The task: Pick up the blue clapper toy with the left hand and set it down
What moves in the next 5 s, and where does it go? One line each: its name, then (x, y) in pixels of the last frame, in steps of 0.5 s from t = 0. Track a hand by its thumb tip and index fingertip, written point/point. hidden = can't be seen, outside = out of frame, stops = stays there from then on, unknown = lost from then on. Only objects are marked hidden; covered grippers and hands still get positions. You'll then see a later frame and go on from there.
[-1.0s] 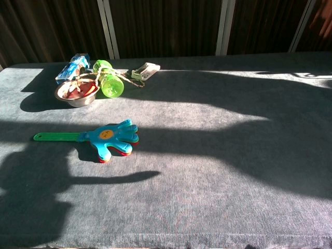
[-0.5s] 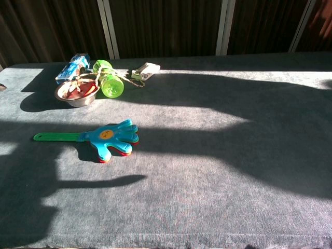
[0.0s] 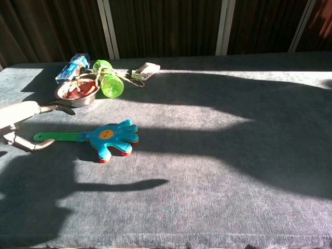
blue hand-shaped clapper toy: (96, 138) (96, 138) (97, 139) (102, 132) (105, 113) (49, 45) (83, 88) (39, 28) (45, 45) (85, 104) (99, 132)
left robot hand: (54, 140)/(74, 114) (66, 143)/(83, 128) (77, 145)/(87, 132) (80, 136)/(90, 125) (84, 123)/(93, 112) (43, 60)/(48, 55) (65, 99)/(73, 87) (30, 50)/(34, 41) (34, 64)/(38, 55) (66, 112)/(75, 102) (74, 138)/(88, 112)

